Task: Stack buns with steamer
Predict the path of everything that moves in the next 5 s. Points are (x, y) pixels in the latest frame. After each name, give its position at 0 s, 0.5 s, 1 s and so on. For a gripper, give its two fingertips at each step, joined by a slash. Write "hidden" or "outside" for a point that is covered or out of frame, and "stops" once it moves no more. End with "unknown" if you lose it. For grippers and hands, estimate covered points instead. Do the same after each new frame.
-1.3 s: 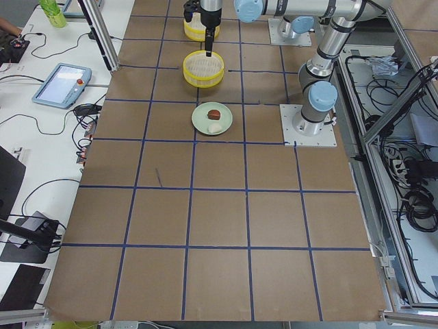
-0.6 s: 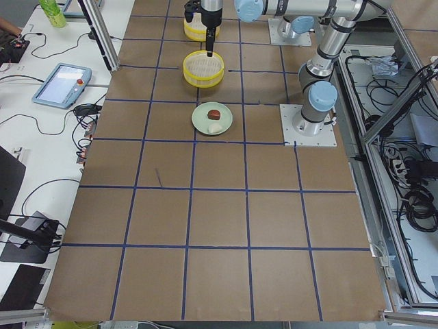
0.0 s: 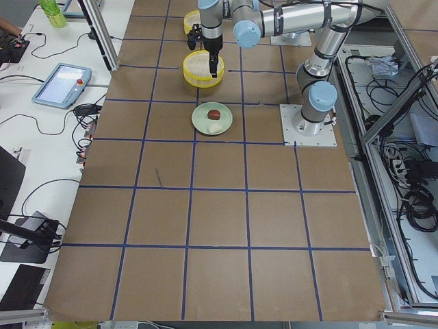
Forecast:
white bun: (215, 128) (215, 128) (215, 128) (214, 126) (213, 120) (211, 107) (209, 85) (207, 69) (204, 72) hidden hidden
yellow steamer tray: (202, 26) (202, 26) (202, 26) (202, 26) (202, 26) (202, 25) (202, 23) (201, 23) (198, 27) (199, 39) (201, 51)
left gripper: (214, 77)/(214, 73) (211, 99)/(211, 94) (208, 121)/(208, 115) (207, 129)/(207, 123) (207, 122)/(207, 117) (207, 107)/(207, 103) (206, 85)/(206, 81) (204, 68)/(205, 64) (203, 73)/(204, 68) (206, 93)/(206, 87) (208, 112)/(208, 106)
right gripper: outside outside outside (206, 15)/(206, 11) (207, 17)/(207, 14) (207, 17)/(207, 14) (207, 14)/(207, 11) (206, 13)/(206, 10) (203, 18)/(203, 15) (204, 28)/(204, 25) (206, 39)/(206, 36)

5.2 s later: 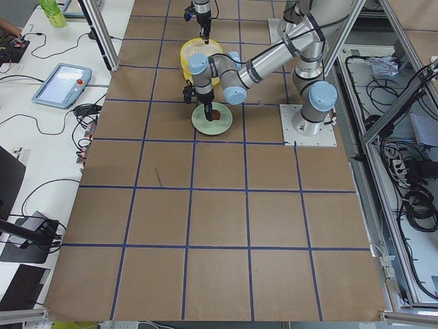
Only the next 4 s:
brown bun: (214, 114) (208, 105) (202, 96) (196, 87) (197, 77) (198, 67) (199, 62) (198, 64) (198, 66)
left gripper: (209, 121)/(209, 114) (205, 110)/(205, 104) (200, 99)/(200, 93) (195, 88)/(195, 83) (196, 75)/(197, 71) (198, 62)/(199, 58) (197, 56)/(198, 51) (194, 60)/(195, 56) (191, 64)/(192, 60)

